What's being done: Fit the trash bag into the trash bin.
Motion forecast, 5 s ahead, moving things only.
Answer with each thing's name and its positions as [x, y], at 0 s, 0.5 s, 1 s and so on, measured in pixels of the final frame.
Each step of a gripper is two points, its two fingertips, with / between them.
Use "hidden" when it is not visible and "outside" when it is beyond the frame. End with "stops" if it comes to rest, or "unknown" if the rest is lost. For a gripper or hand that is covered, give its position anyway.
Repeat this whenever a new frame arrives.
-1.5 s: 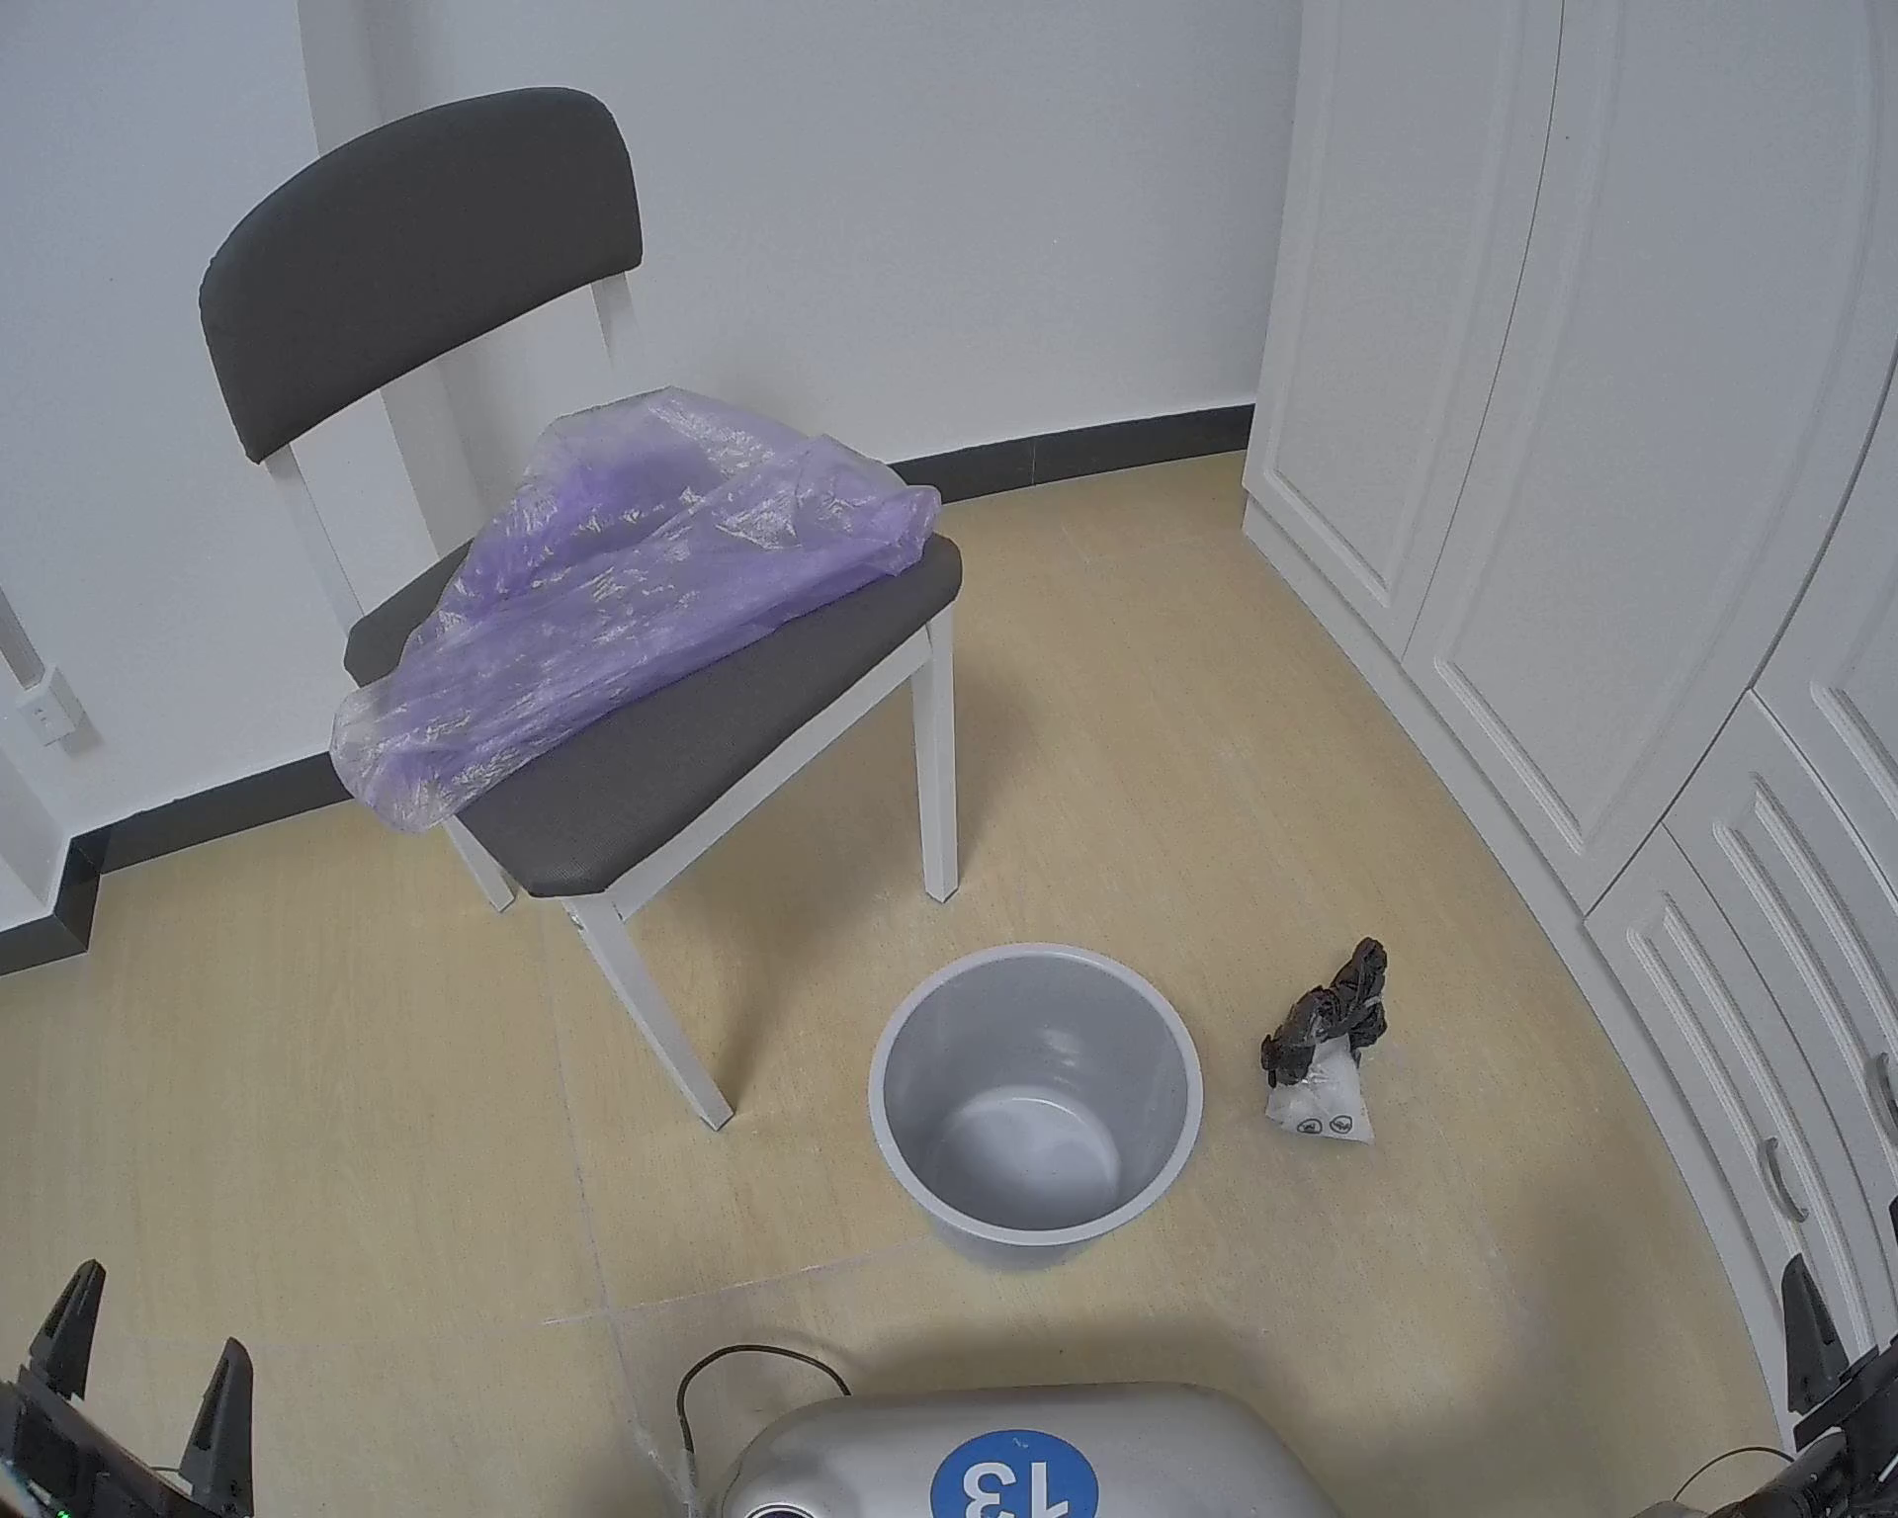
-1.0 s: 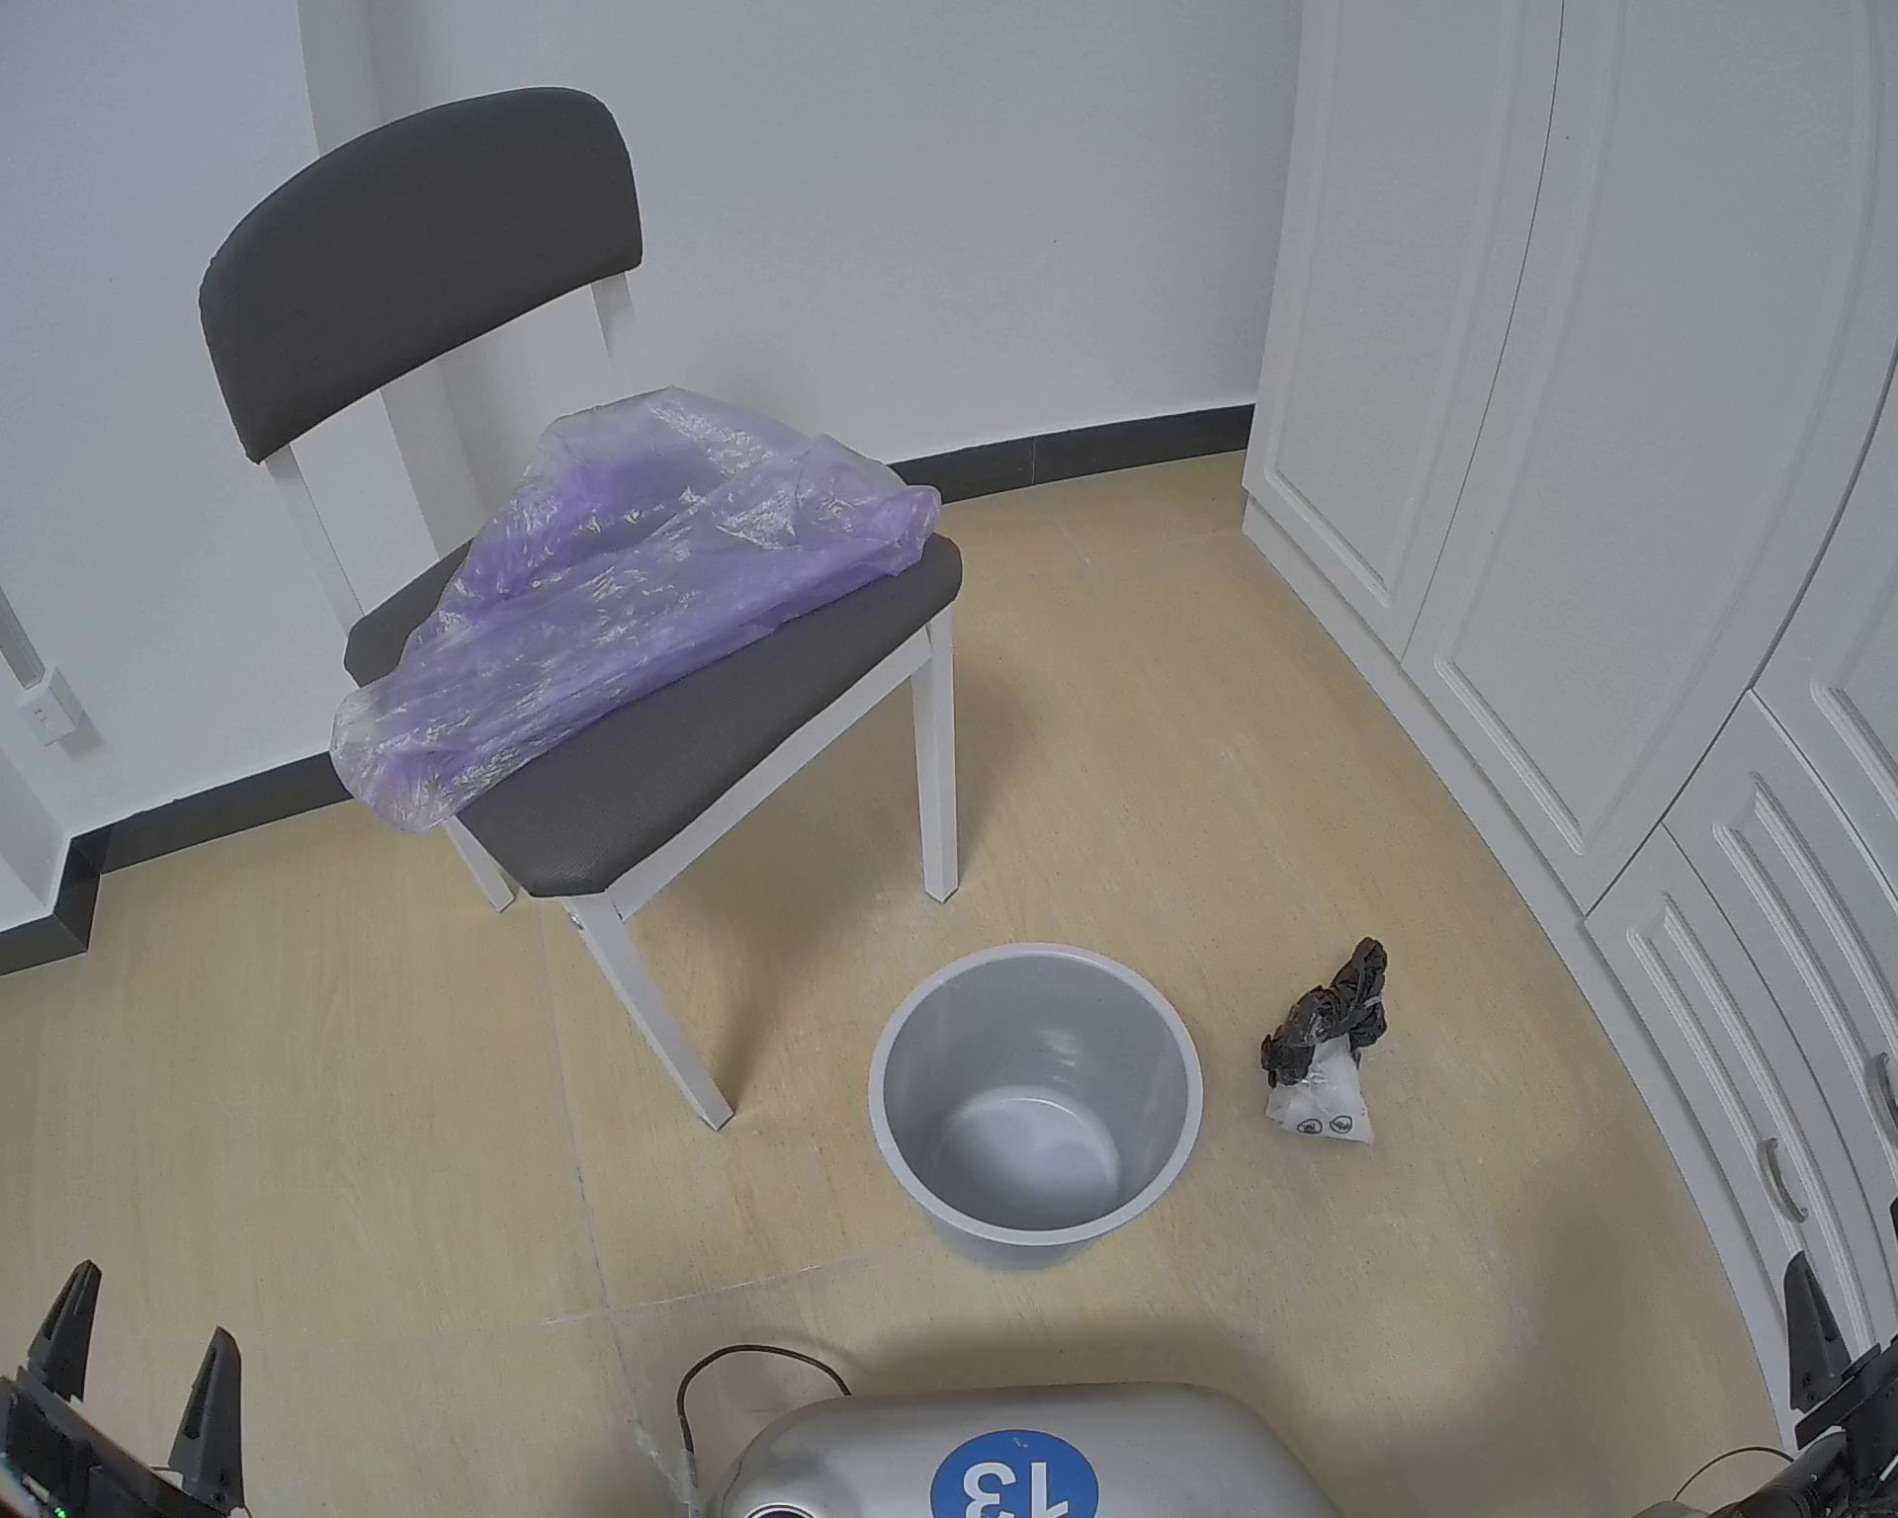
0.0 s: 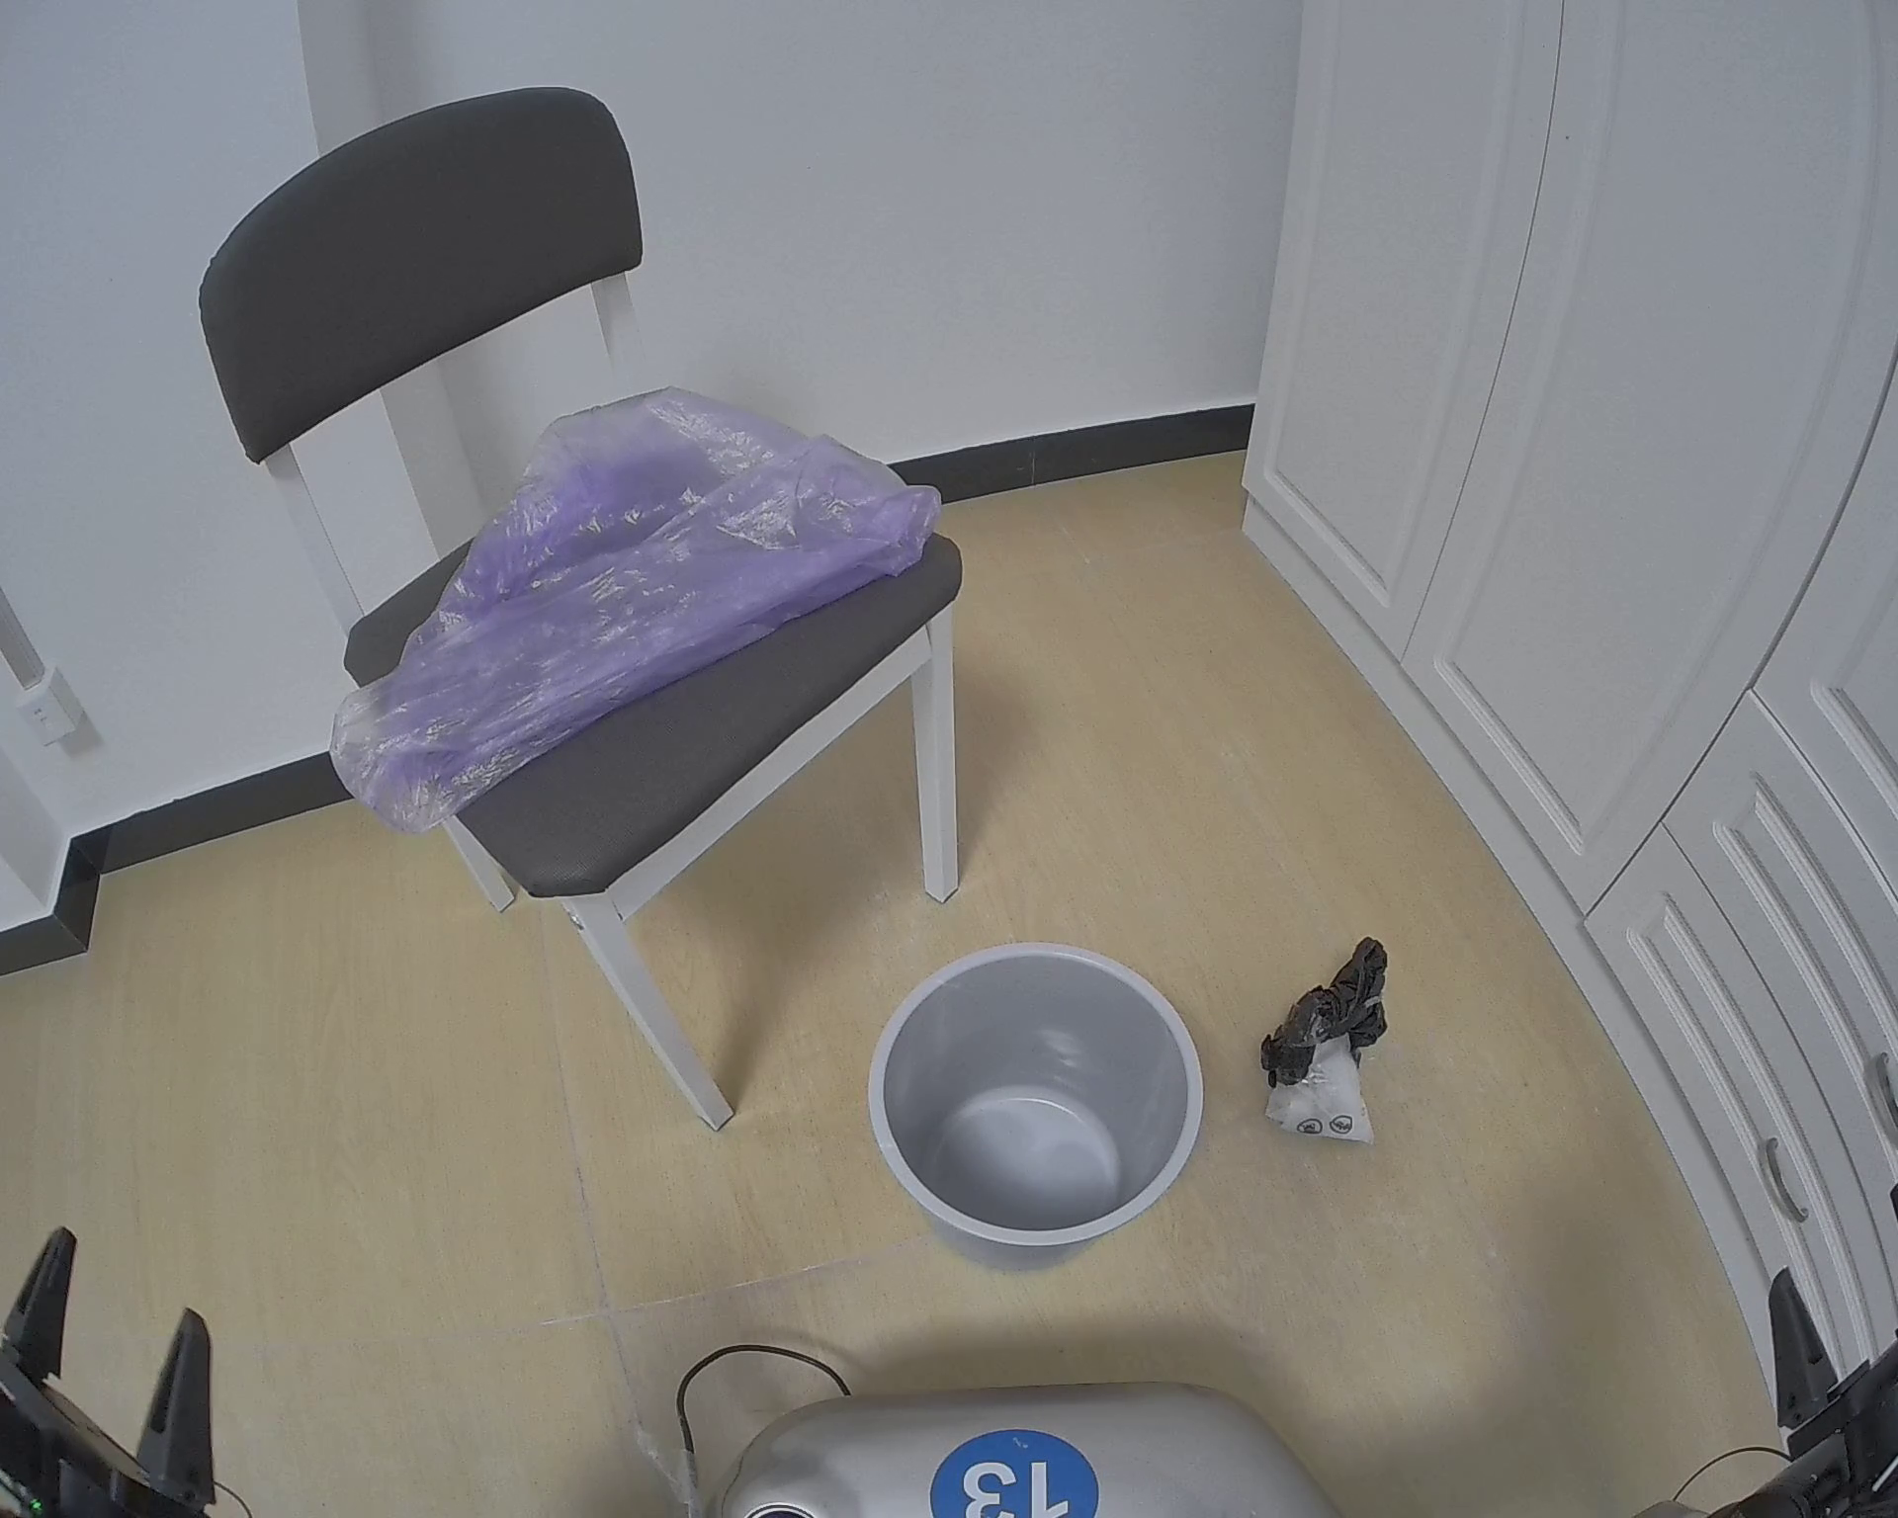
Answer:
robot's left gripper: [74, 1235]/[199, 1321] [3, 1094]/[135, 1216] [113, 846]/[257, 897] [244, 796]/[386, 822] [277, 821]/[408, 825] [303, 798]/[427, 784] [289, 775]/[409, 744] [285, 820]/[402, 791] [313, 829]/[424, 793] [322, 799]/[428, 763] [368, 761]/[374, 759]
robot's right gripper: [1799, 1262]/outside outside outside [1794, 589]/[1871, 672] [1766, 579]/[1848, 663] [1772, 569]/[1852, 655] [1794, 545]/[1865, 637] [1802, 535]/[1870, 629] [1808, 524]/[1875, 620] stops

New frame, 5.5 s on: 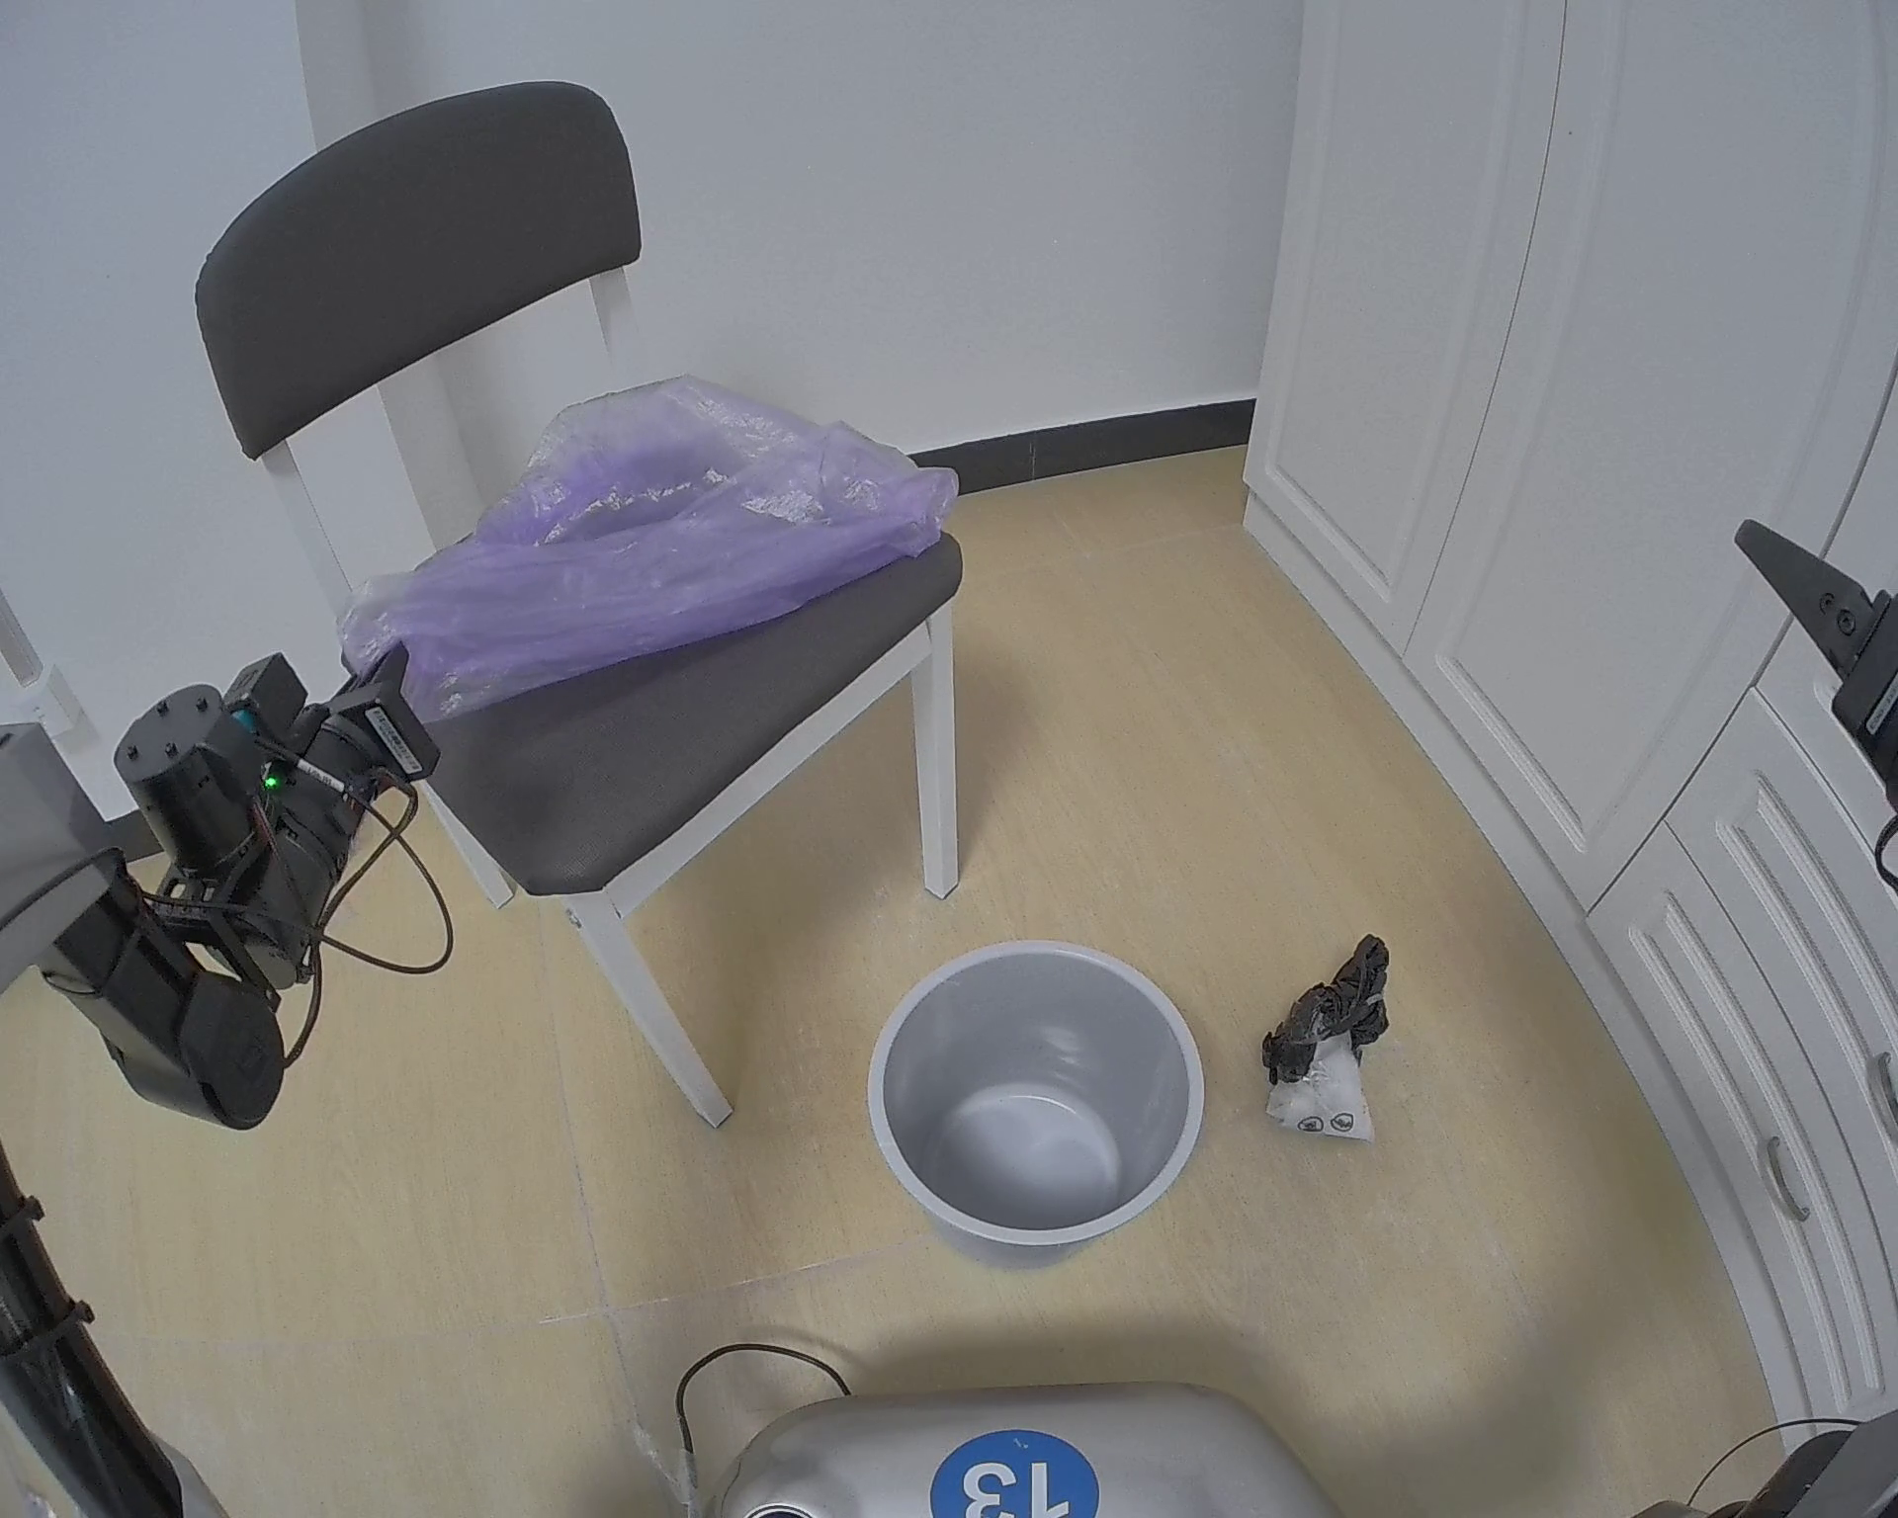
purple plastic trash bag: [653, 548] [672, 477] [752, 443] [860, 460] [922, 463] [943, 448] [961, 431] [961, 425] [958, 431] [967, 445] [971, 443]
robot's left gripper: [408, 645]/[413, 643] [493, 402]/[501, 401] [606, 246]/[614, 244] [675, 71]/[686, 69] [750, 41]/[761, 39] [801, 2]/outside outside outside outside outside outside
robot's right gripper: [1742, 532]/[1817, 636] [1623, 576]/[1717, 663] [1471, 662]/[1586, 725] [1379, 788]/[1506, 827] [1328, 792]/[1449, 834] [1273, 805]/[1375, 866] [1285, 758]/[1376, 838] [1272, 769]/[1358, 844] [1268, 763]/[1353, 838] [1266, 739]/[1343, 824] [1226, 797]/[1302, 869]

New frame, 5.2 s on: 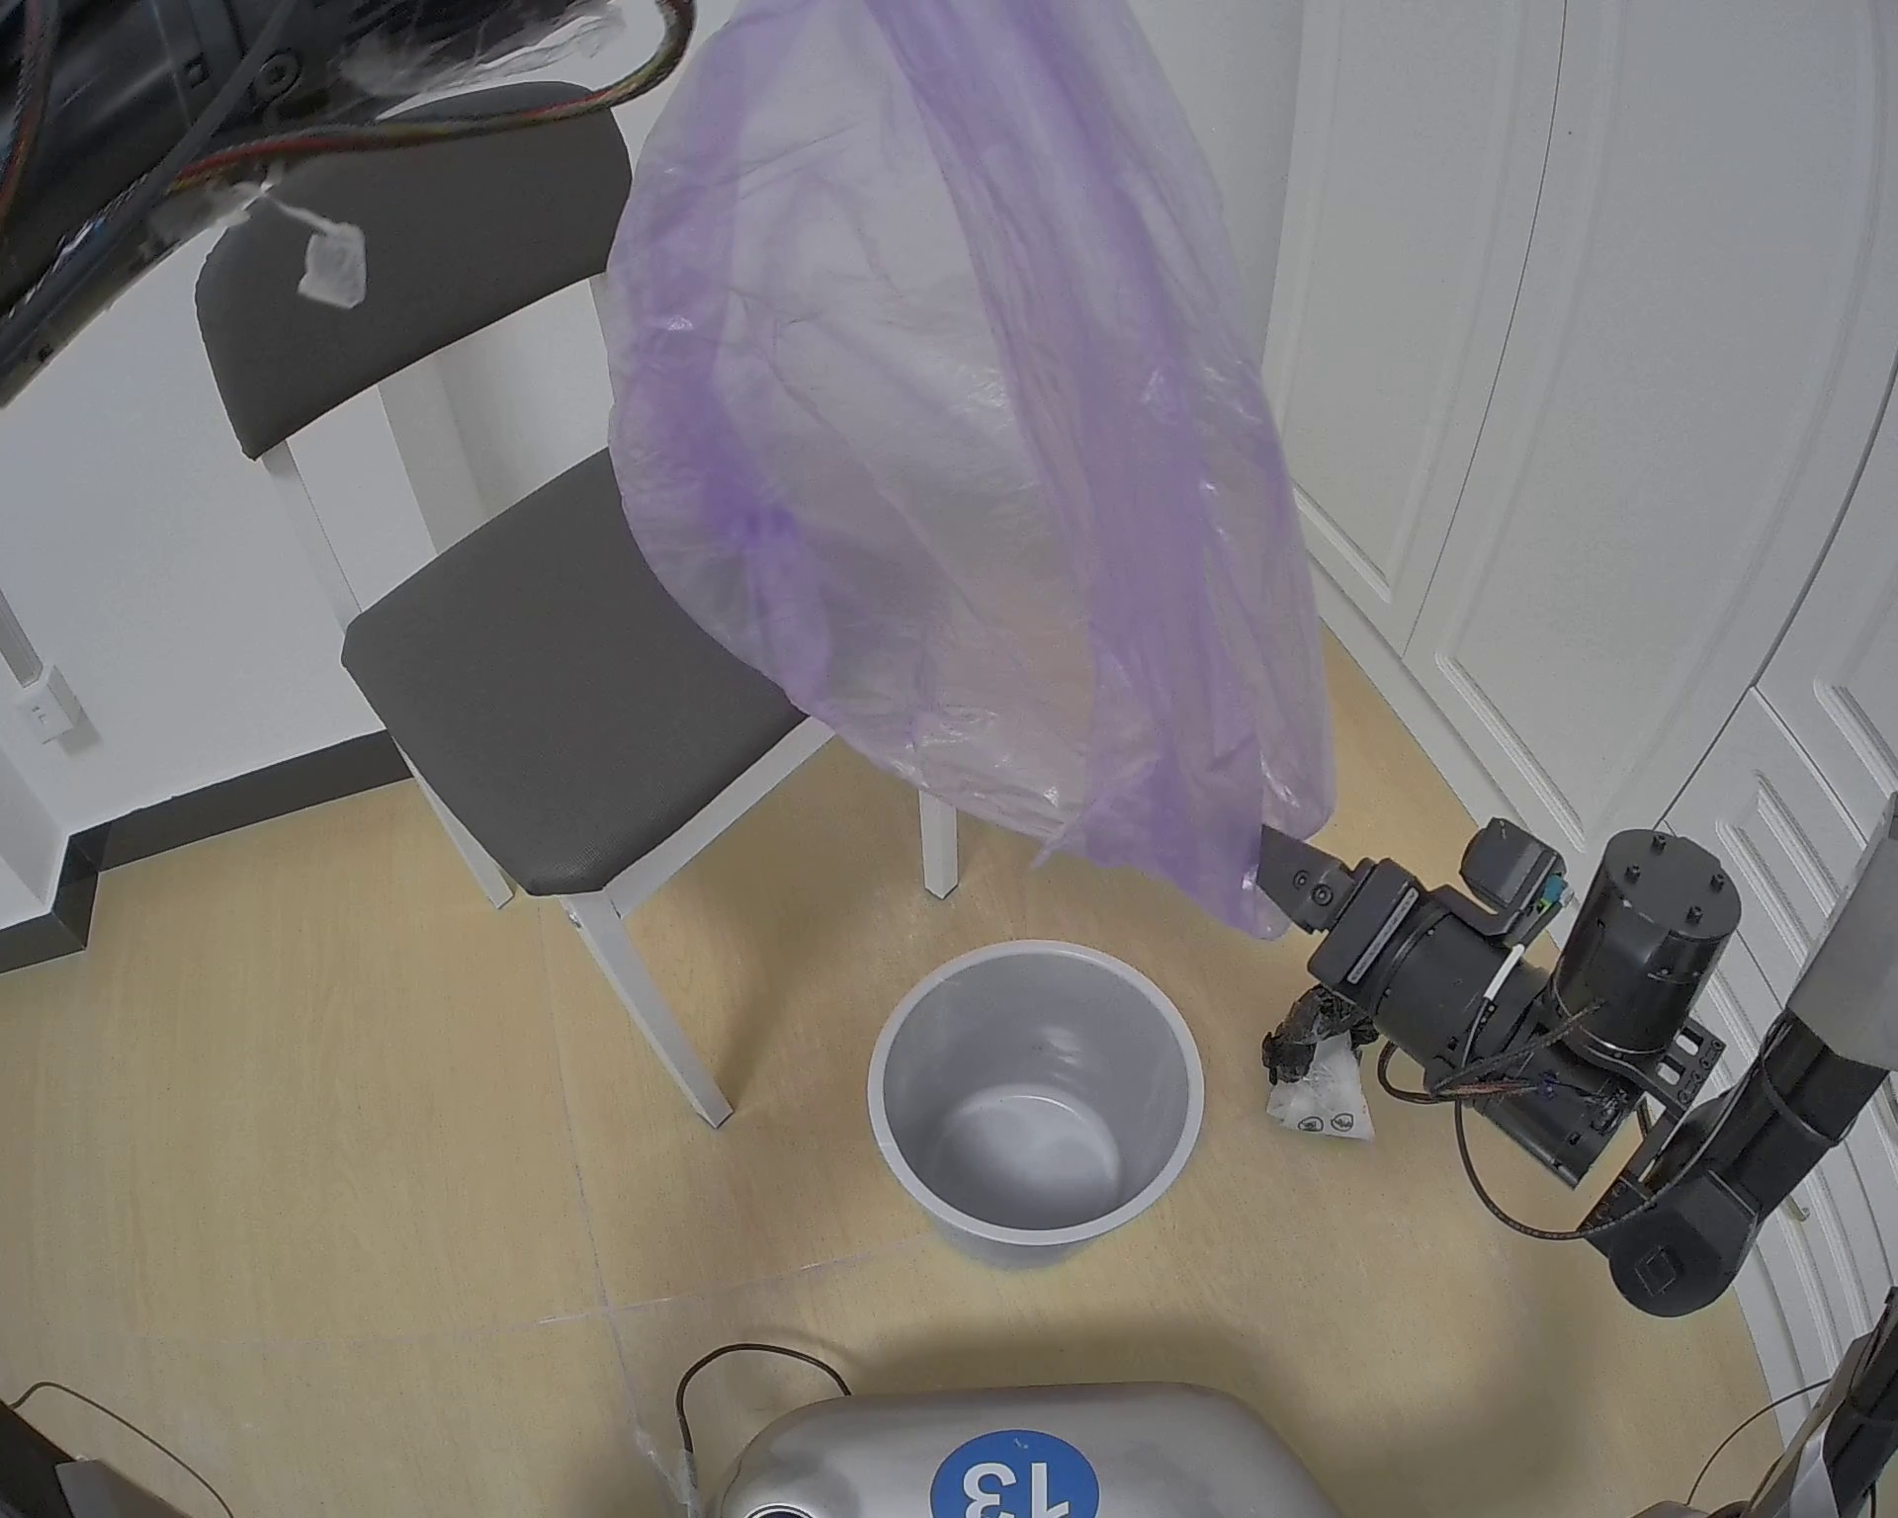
purple plastic trash bag: [973, 442] [974, 458] [1000, 557] [997, 770] [1002, 888] [1018, 931] [1023, 984] [1059, 984] [1088, 1010] [1098, 1030] [1085, 1036]
robot's left gripper: outside outside [826, 101]/[839, 100] [608, 819]/[617, 825] [650, 846]/[659, 852] [660, 890]/[670, 897] [897, 870]/[907, 876] [1024, 844]/[1035, 846] [1030, 906]/[1039, 908] [1013, 975]/[1021, 976] [977, 978]/[984, 978]
robot's right gripper: [1211, 819]/[1289, 887] [1208, 838]/[1285, 899] [1289, 886]/[1295, 888] [1364, 904]/[1370, 906] [1394, 864]/[1400, 866] [1332, 925]/[1338, 925] [1192, 918]/[1199, 917] [1188, 928]/[1195, 928] [1227, 937]/[1233, 937] [1214, 961]/[1220, 961] [1187, 961]/[1193, 961]

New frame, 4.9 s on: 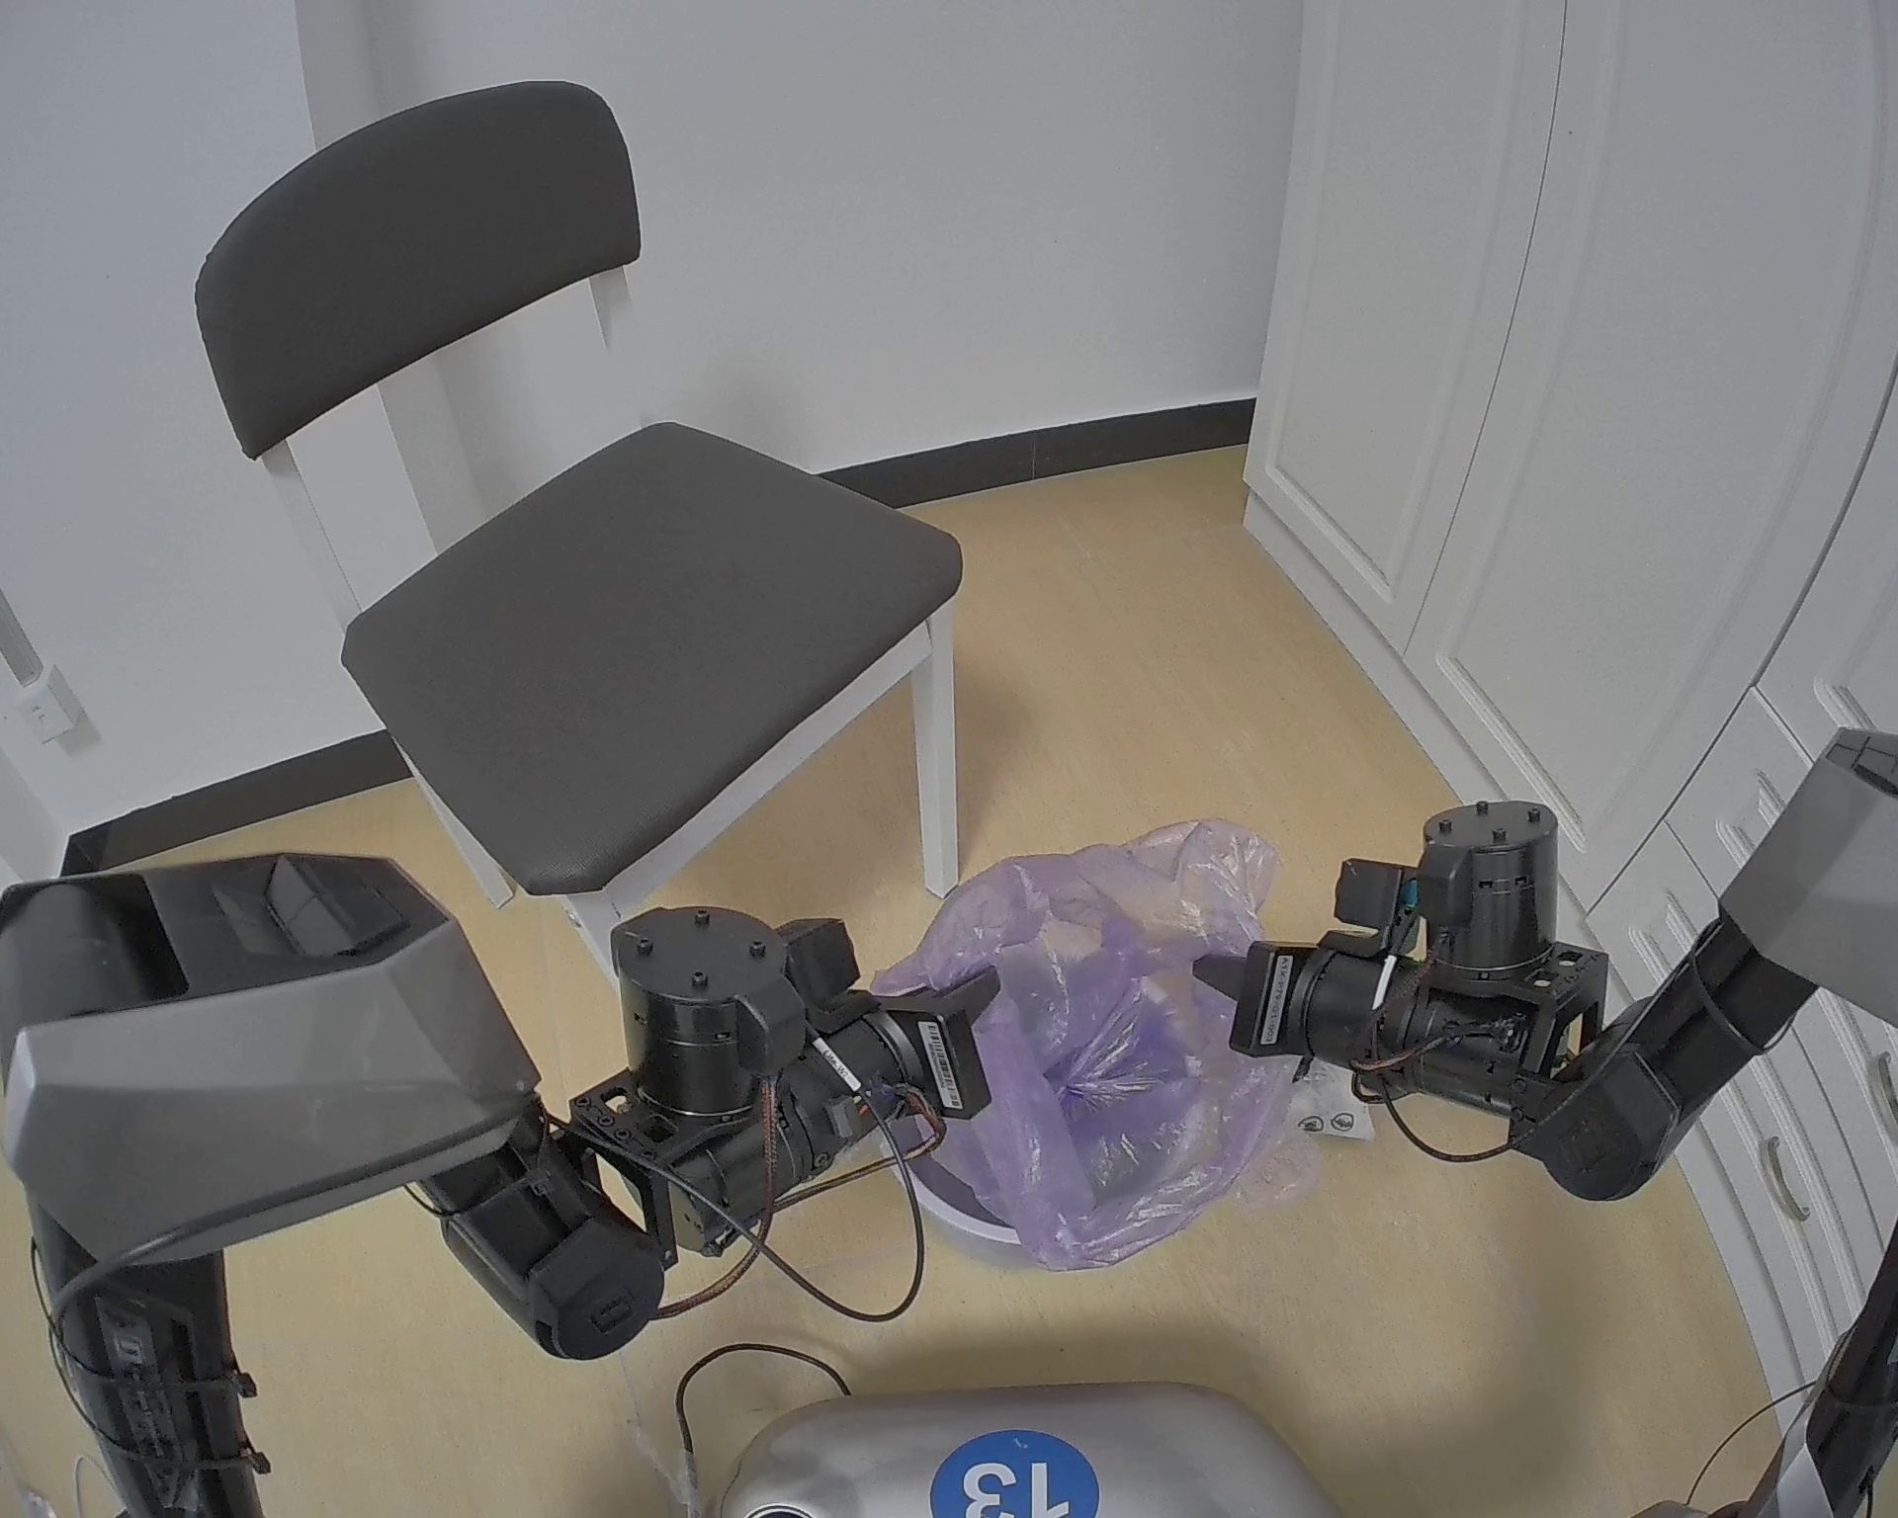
purple plastic trash bag: [1088, 1035] [1072, 1040] [1056, 1046] [1042, 1066] [1029, 1106] [1029, 1124] [1032, 1156] [1037, 1149] [1030, 1103] [1025, 1127] [1035, 1130]
robot's left gripper: [984, 984]/[991, 984] [930, 985]/[936, 984] [903, 978]/[909, 978] [873, 1014]/[879, 1014] [767, 1151]/[773, 1153] [756, 1163]/[762, 1165] [764, 1204]/[770, 1207] [789, 1184]/[795, 1187] [794, 1073]/[801, 1075] [751, 1127]/[757, 1129] [810, 1137]/[816, 1140]
robot's right gripper: [1193, 962]/[1200, 962] [1147, 985]/[1153, 986] [1112, 1027]/[1119, 1028] [1236, 1026]/[1242, 1026] [1277, 1049]/[1283, 1048] [1308, 1104]/[1315, 1102] [1308, 1127]/[1315, 1124] [1271, 1113]/[1278, 1111] [1252, 1050]/[1259, 1049] [1271, 1079]/[1278, 1077] [1280, 1088]/[1286, 1086]

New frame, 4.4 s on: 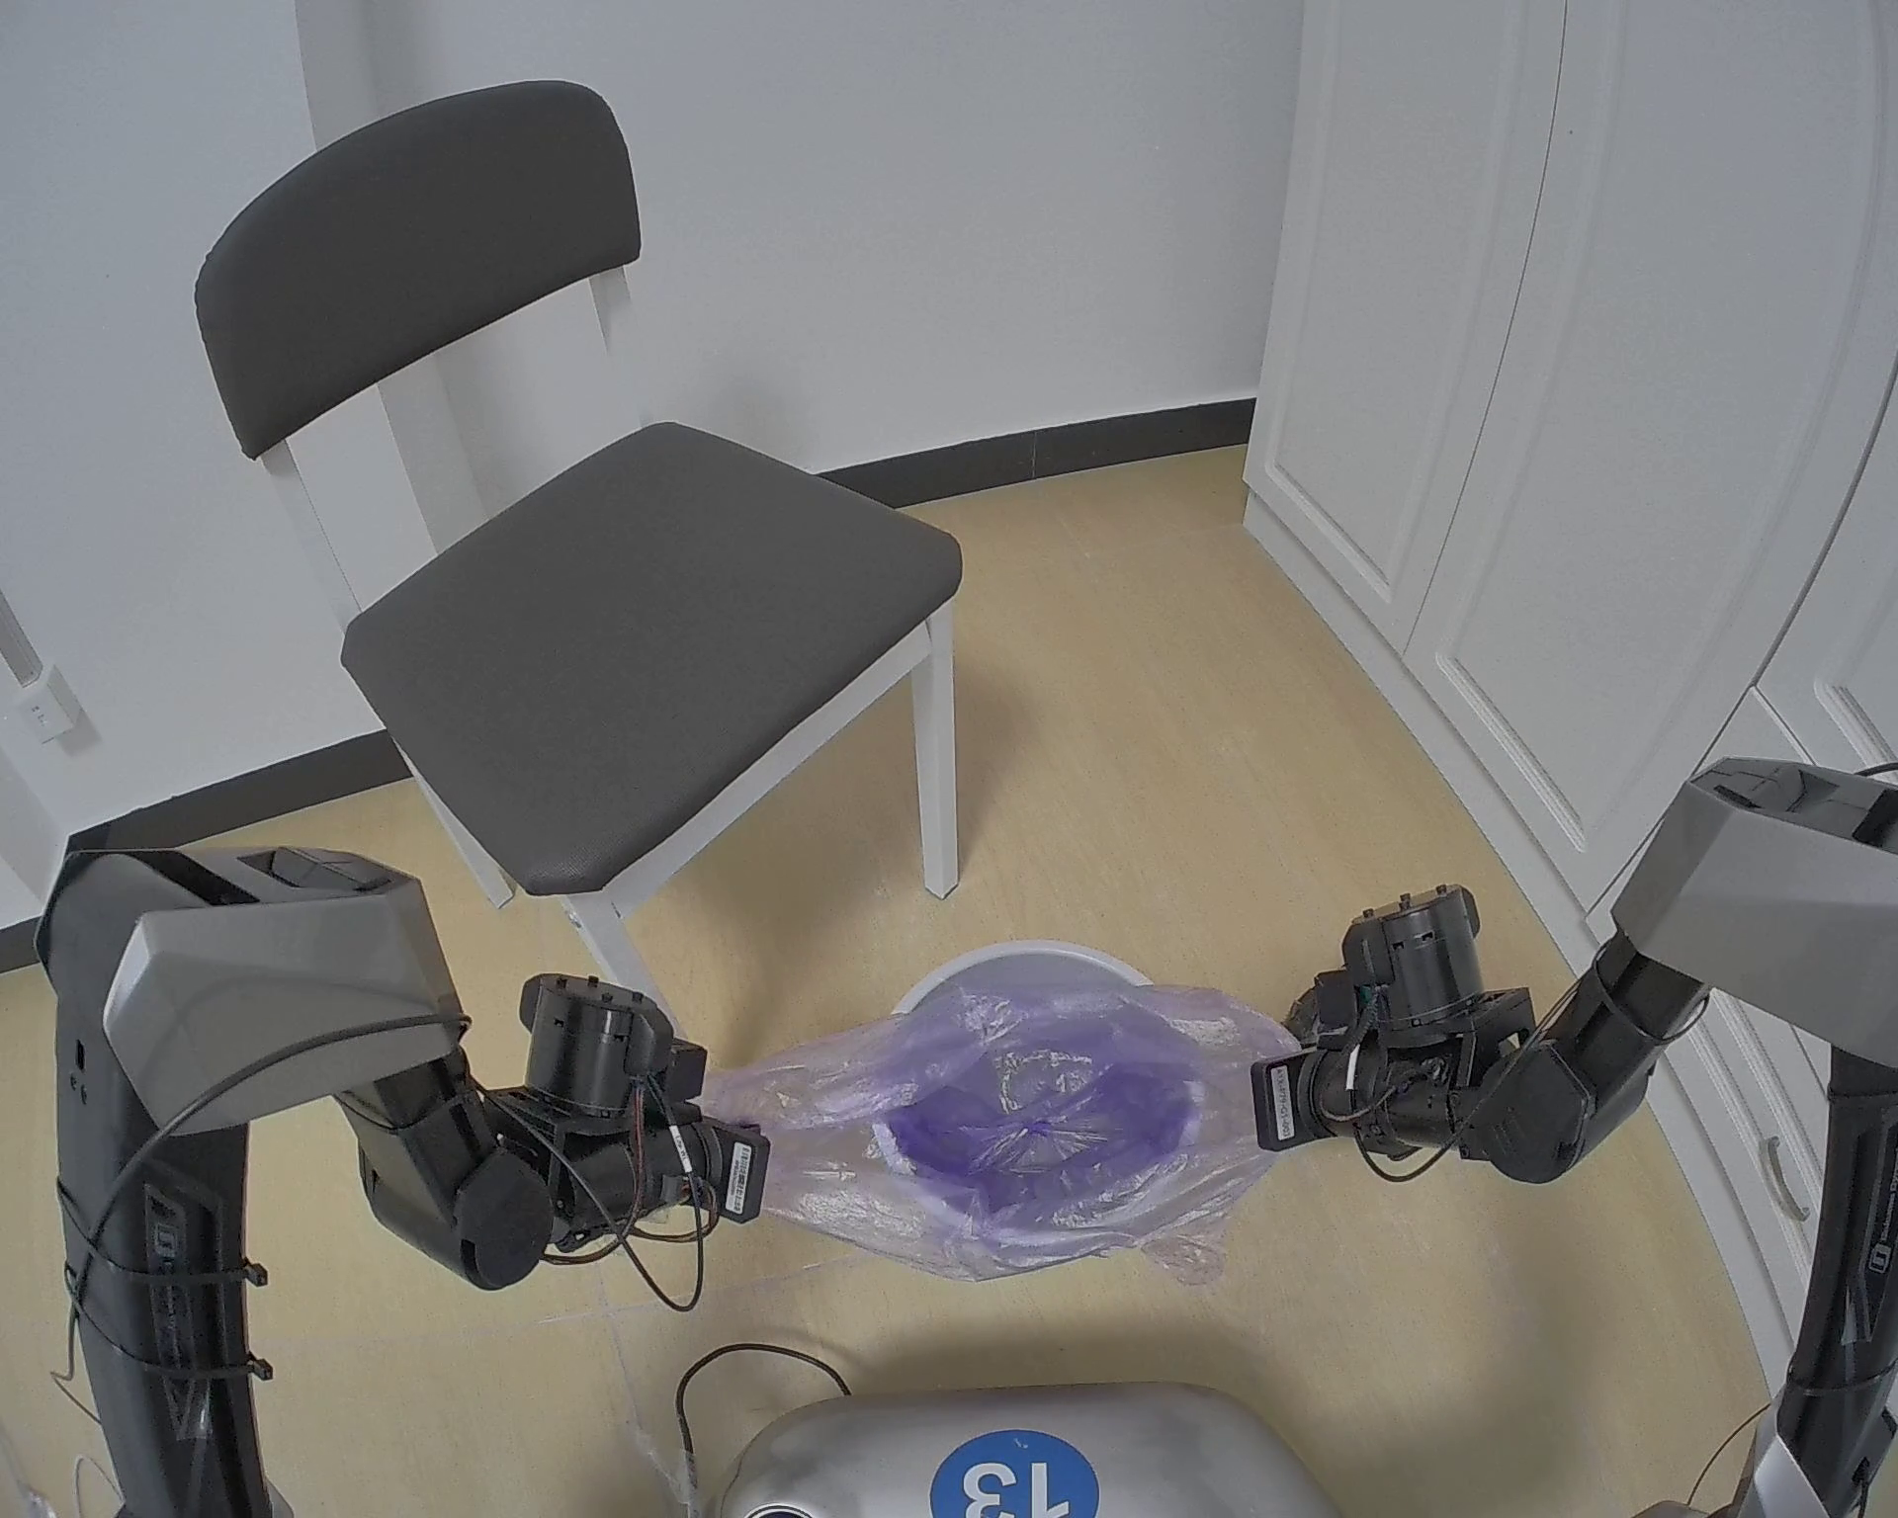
purple plastic trash bag: [1023, 1127] [1033, 1130] [1042, 1133] [1050, 1137] [1050, 1147] stops
robot's left gripper: [749, 1135]/[756, 1138] [810, 1111]/[816, 1113] [823, 1119]/[829, 1122] [799, 1134]/[805, 1137] [811, 1179]/[816, 1182] [784, 1235]/[788, 1240] [798, 1197]/[803, 1201] [785, 1162]/[835, 1200] [736, 1140]/[834, 1215] [714, 1108]/[813, 1187] [713, 1094]/[814, 1175]
robot's right gripper: [1265, 1079]/[1271, 1078] [1277, 1078]/[1283, 1076] [1295, 1099]/[1301, 1097] [1247, 1130]/[1328, 1097] [1234, 1112]/[1350, 1065] [1251, 1079]/[1371, 1028] [1236, 1099]/[1355, 1045] [1231, 1080]/[1350, 1030] [1176, 1025]/[1300, 980] [1116, 1048]/[1210, 941] [1115, 1086]/[1192, 969]

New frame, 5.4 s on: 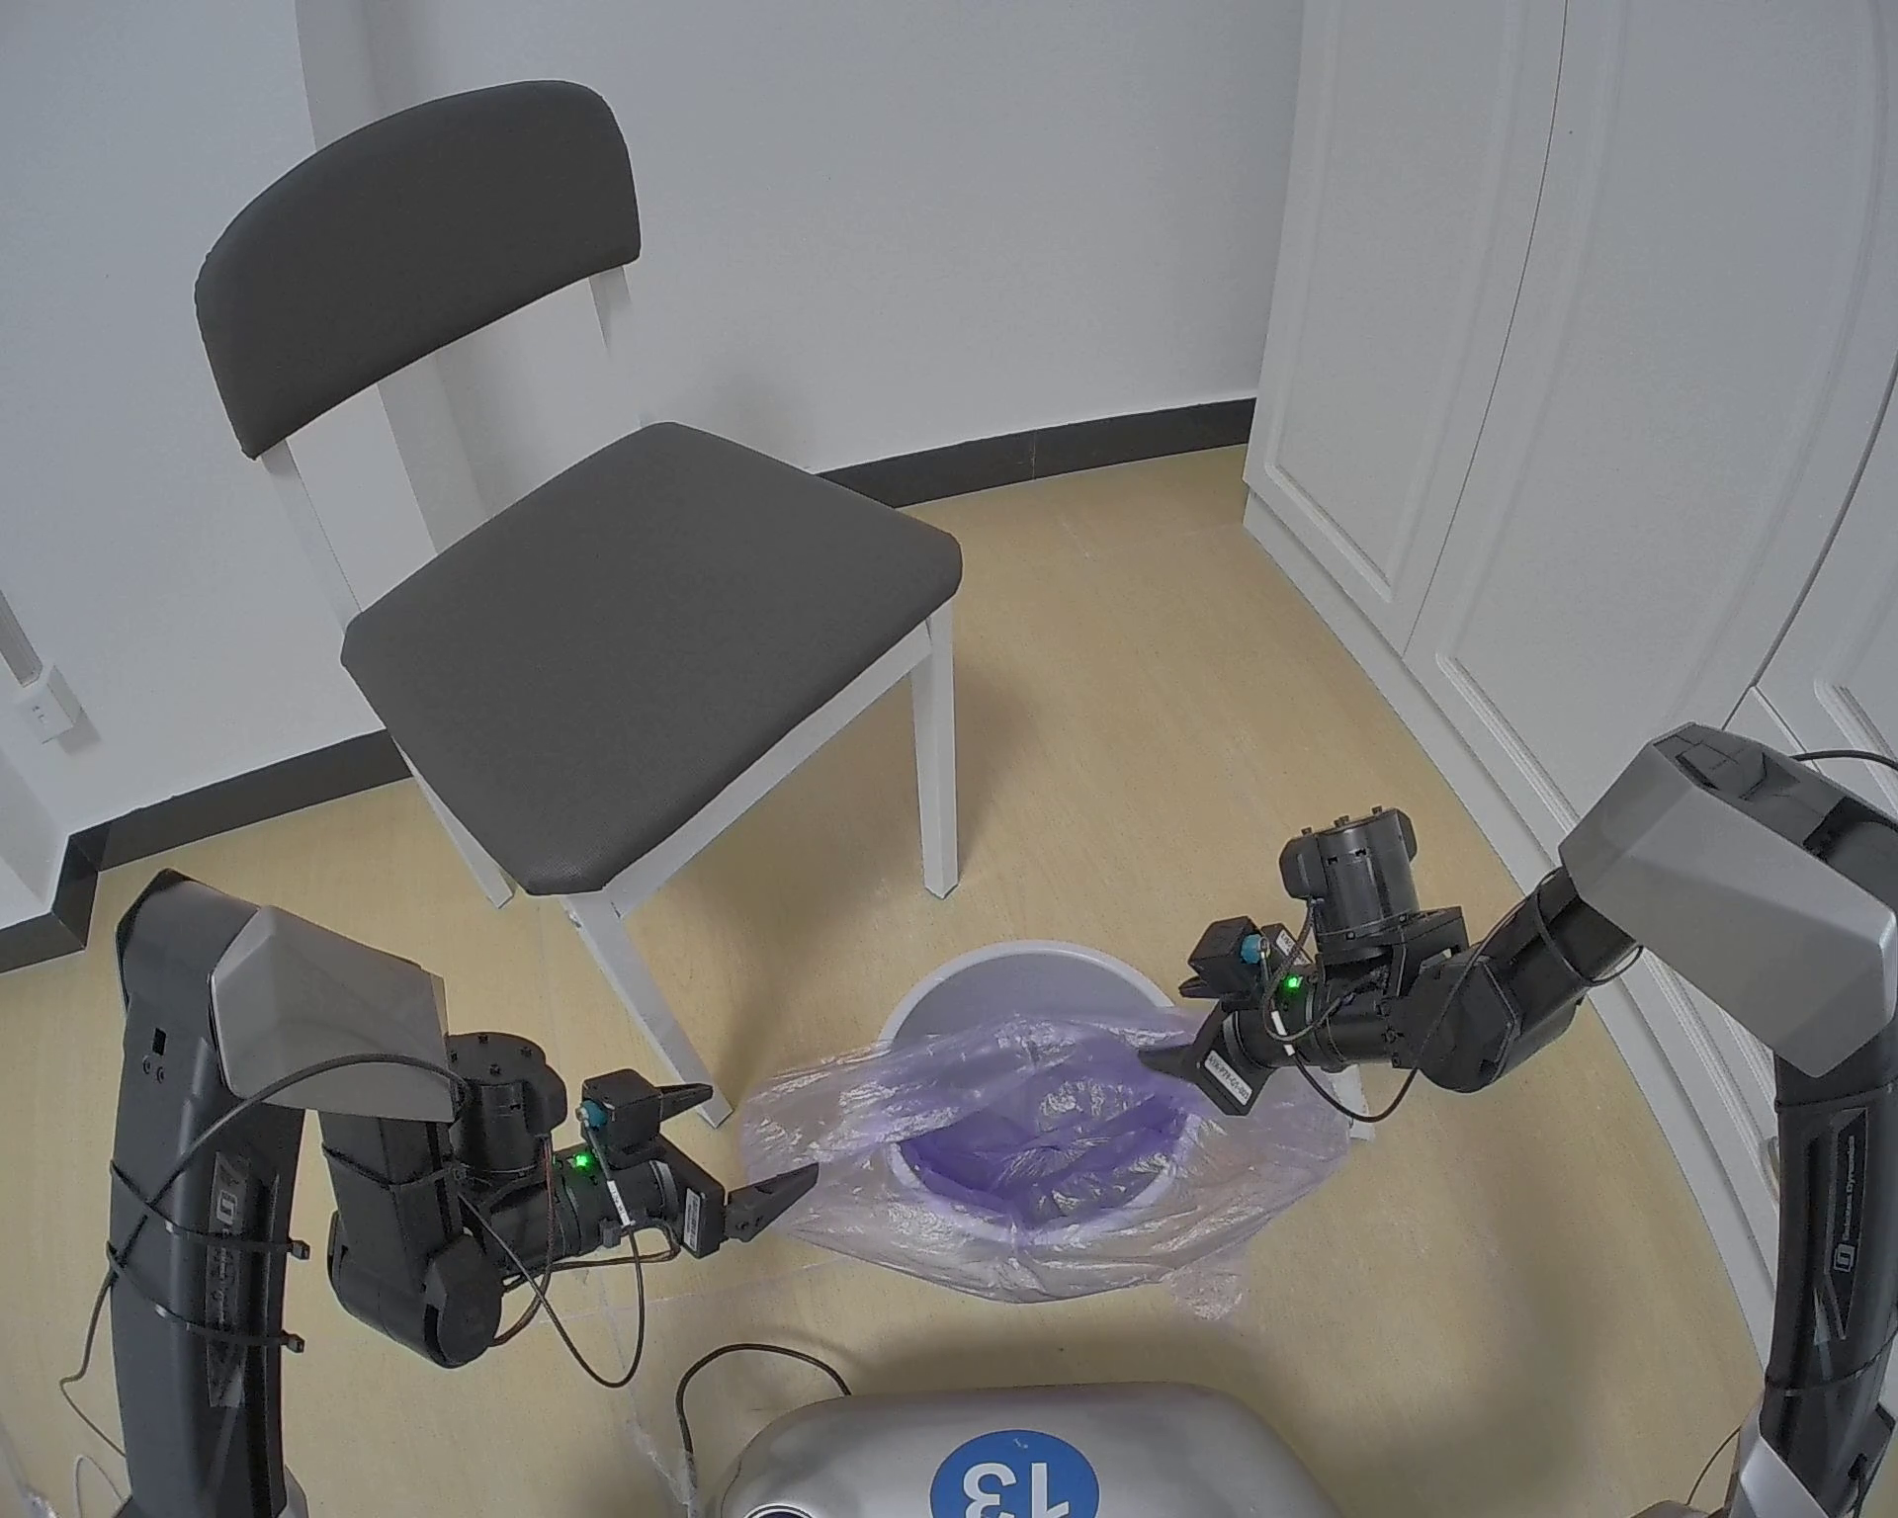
purple plastic trash bag: [1047, 1153] [1053, 1121] [1038, 1088] stops
robot's left gripper: [714, 1098]/[814, 1177] [708, 1085]/[809, 1162] [706, 1065]/[811, 1141] [712, 1048]/[821, 1120] [733, 1022]/[852, 1085] [775, 1037]/[893, 1097] [775, 937]/[893, 996] [778, 972]/[888, 1039] [800, 1029]/[906, 1107] [794, 984]/[900, 1056] [770, 947]/[876, 1013]
robot's right gripper: [1150, 1038]/[1176, 998] [1164, 927]/[1169, 922] [1115, 873]/[1120, 869] [1099, 848]/[1107, 844] [1062, 876]/[1172, 821] [1113, 909]/[1226, 854] [1144, 943]/[1254, 888] [1161, 949]/[1268, 897] [1165, 956]/[1271, 905] [1172, 940]/[1278, 890] [1167, 915]/[1272, 871]

